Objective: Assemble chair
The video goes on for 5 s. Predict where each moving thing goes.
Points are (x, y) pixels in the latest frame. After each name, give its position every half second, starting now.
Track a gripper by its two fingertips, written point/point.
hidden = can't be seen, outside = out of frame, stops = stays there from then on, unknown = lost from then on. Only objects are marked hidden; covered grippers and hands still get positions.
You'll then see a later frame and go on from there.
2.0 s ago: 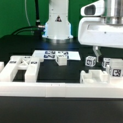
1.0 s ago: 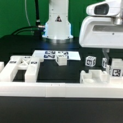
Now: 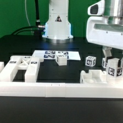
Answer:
gripper: (111, 63)/(120, 66) (115, 63)/(119, 65) (111, 61)/(117, 66) (106, 60)/(122, 66) (101, 50)/outside (93, 51)/(117, 51) (74, 54)/(95, 54) (62, 54)/(82, 55) (50, 58)/(69, 59) (49, 58)/(67, 57) (51, 57)/(68, 56)

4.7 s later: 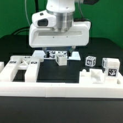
white chair leg: (61, 59) (61, 59) (61, 59) (61, 59) (61, 59) (61, 55) (62, 50) (62, 48) (63, 46) (67, 47) (72, 49)
gripper: (49, 57)/(67, 56) (49, 56)/(67, 56) (50, 53)/(67, 53) (52, 55)/(69, 54) (52, 59)/(70, 59) (57, 60)/(67, 60) (59, 55)/(66, 55) (58, 49)/(66, 49) (60, 44)/(69, 44) (61, 44)/(70, 45) (65, 41)/(75, 41)

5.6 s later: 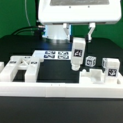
white chair leg: (78, 53) (82, 56) (87, 60) (88, 62) (89, 66) (89, 68) (88, 69) stops
gripper: (72, 42)/(83, 42) (81, 47)/(92, 47) (82, 48)/(93, 48) (83, 50)/(94, 50) (84, 55)/(95, 55) (85, 56)/(97, 57) (79, 55)/(103, 55) (69, 48)/(96, 48) (70, 50)/(96, 50) (72, 51)/(98, 50) (74, 55)/(99, 56)

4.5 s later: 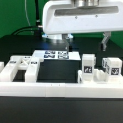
white chair leg: (88, 69) (88, 69) (88, 69) (88, 69) (86, 69) (88, 69) (90, 69) stops
white chair seat: (98, 79) (98, 79) (98, 79) (98, 79) (97, 79) (99, 79) (100, 80) stops
gripper: (72, 51)/(98, 50) (74, 55)/(99, 56) (70, 57)/(95, 58) (76, 59)/(93, 60) (79, 60)/(91, 60) (83, 60)/(93, 63) (86, 59)/(91, 63) (87, 57)/(91, 64) (83, 55)/(99, 65) (82, 59)/(106, 64) (78, 62)/(105, 63)

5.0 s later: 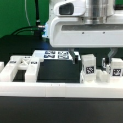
gripper: (78, 62)/(105, 63) (81, 63)/(99, 62) (84, 63)/(96, 63) (84, 61)/(95, 63) (84, 61)/(92, 64) (88, 60)/(92, 63) (86, 59)/(98, 65) (81, 59)/(102, 65) (79, 61)/(104, 63) (77, 63)/(101, 63) (84, 63)/(94, 63)

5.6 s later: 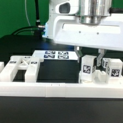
gripper: (84, 63)/(94, 64) (85, 63)/(93, 65) (88, 63)/(93, 65) (85, 62)/(103, 66) (81, 63)/(106, 65) (77, 62)/(101, 63) (79, 63)/(101, 63) (84, 63)/(95, 64) (84, 63)/(93, 65) (84, 63)/(91, 65) (90, 64)/(91, 66)

